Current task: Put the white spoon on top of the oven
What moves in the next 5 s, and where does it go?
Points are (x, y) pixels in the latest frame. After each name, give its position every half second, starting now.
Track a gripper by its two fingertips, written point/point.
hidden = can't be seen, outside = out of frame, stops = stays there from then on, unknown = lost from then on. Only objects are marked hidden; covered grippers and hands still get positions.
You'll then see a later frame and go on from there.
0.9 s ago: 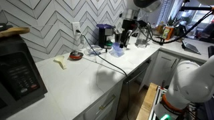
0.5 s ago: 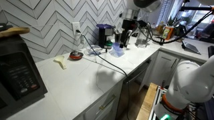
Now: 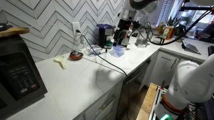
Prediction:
white plastic spoon: (60, 61) (60, 61) (60, 61) (60, 61) (60, 61) (60, 61) (60, 61) (60, 61) (59, 62) (56, 62) (54, 56)
gripper: (119, 45)/(115, 47) (102, 49)/(95, 51) (102, 47)/(95, 48) (87, 53)/(79, 56) (82, 53)/(74, 57) (82, 53)/(74, 57) (82, 53)/(73, 57) (73, 61)/(64, 65) (63, 61)/(56, 66) (61, 63)/(59, 65) (59, 59)/(57, 60)

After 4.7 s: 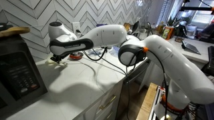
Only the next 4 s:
white plastic spoon: (54, 62) (54, 53) (54, 44) (55, 44) (58, 31) (46, 25) (28, 22) (11, 20) (5, 27)
gripper: (60, 62)/(59, 63) (59, 56)/(57, 57) (60, 45)/(57, 46) (60, 46)/(58, 46) (64, 36)/(61, 37) (43, 20)/(40, 20) (9, 20)/(2, 20) (8, 17)/(2, 17) outside

